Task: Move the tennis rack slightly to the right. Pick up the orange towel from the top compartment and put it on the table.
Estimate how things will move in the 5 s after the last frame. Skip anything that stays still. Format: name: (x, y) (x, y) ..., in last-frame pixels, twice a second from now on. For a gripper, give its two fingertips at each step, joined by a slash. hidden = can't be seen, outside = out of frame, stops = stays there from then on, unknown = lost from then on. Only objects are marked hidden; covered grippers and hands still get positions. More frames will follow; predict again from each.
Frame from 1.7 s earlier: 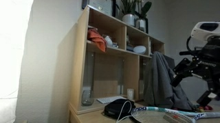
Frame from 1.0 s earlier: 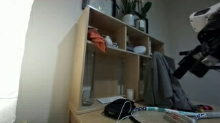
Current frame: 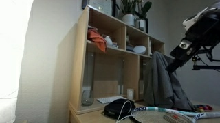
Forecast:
gripper: (169, 71)/(175, 58) (169, 71)/(175, 58) (169, 77)/(175, 66) (163, 101)/(161, 99) (150, 109)/(142, 108) (143, 106)/(131, 104) (141, 107)/(129, 105) (141, 107)/(129, 106) (142, 112)/(130, 113) (144, 119)/(132, 121) (145, 120)/(132, 122)

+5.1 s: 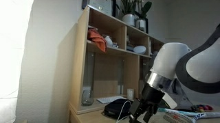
gripper: (145, 120)/(132, 122) outside outside outside outside outside outside outside outside stops

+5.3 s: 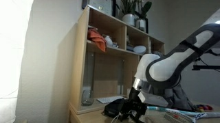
gripper: (135, 121)/(122, 120) (132, 113)/(119, 111) (134, 113)/(120, 112) (137, 109)/(124, 107) (139, 115)/(129, 113) (136, 117)/(133, 117) (135, 117)/(135, 117) (134, 119)/(134, 119) (132, 120)/(132, 120) (132, 122)/(132, 122) (132, 120)/(132, 120)

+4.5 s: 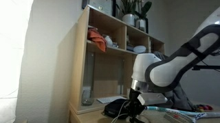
teal and white tennis racket: (170, 115) (170, 115) (172, 115) (175, 115) (177, 115) (178, 115) (179, 115) stops
white cable: (122, 112) (119, 112) (117, 111) (118, 111) (118, 111) (119, 111) (117, 111) (117, 111) (117, 111) (116, 111) (114, 110)
gripper: (132, 122)/(132, 122) (132, 120)/(132, 120) (133, 118)/(132, 118) (136, 117)/(136, 117) (137, 117)/(137, 117) (138, 117)/(137, 117) (141, 117)/(136, 117) (141, 117)/(136, 118) (141, 117)/(136, 118) (141, 117)/(136, 118) (142, 115)/(131, 115)

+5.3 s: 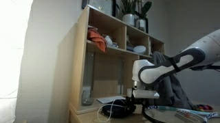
gripper: (143, 113)/(130, 113) (141, 111)/(128, 110) (142, 112)/(129, 110) (143, 113)/(131, 112) (143, 114)/(131, 113) (141, 113)/(130, 111) (142, 113)/(130, 111) (140, 112)/(129, 109) (139, 108)/(128, 105) (137, 99)/(128, 95) (134, 87)/(125, 83)

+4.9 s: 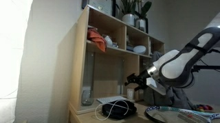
gripper: (135, 90)/(126, 85) (132, 82)/(124, 77) (131, 73)/(123, 67) (131, 64)/(123, 57) (131, 60)/(123, 53) (131, 61)/(123, 53) (131, 61)/(123, 53) (131, 61)/(123, 53) (127, 53)/(119, 45) (123, 44)/(115, 36) (122, 40)/(114, 34)

